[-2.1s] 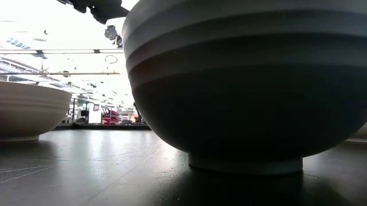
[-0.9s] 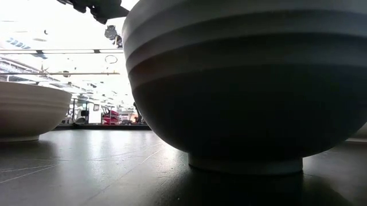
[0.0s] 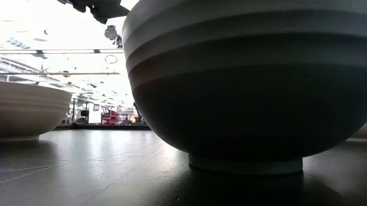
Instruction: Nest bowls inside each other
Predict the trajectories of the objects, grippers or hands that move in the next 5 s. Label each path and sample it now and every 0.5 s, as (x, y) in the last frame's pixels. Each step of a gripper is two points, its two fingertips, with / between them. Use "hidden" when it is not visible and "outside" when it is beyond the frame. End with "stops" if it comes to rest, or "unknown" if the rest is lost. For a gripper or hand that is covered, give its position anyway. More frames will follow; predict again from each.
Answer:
left gripper: (133, 13)/(131, 12) (133, 13)/(131, 12) (133, 14)/(131, 13) (132, 17)/(130, 15) (131, 18)/(129, 17) (131, 19)/(128, 18) (131, 19)/(128, 18) (131, 18)/(129, 17) (127, 23)/(125, 21) (91, 37)/(93, 35) (51, 74)/(55, 73)

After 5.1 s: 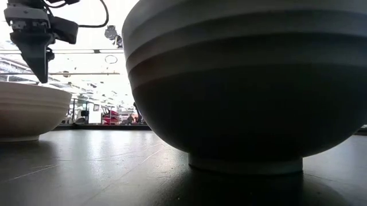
left gripper: (43, 83)/(47, 82) (31, 87)/(36, 87) (20, 92)/(26, 91) (24, 100)/(31, 97) outside outside outside outside outside outside outside

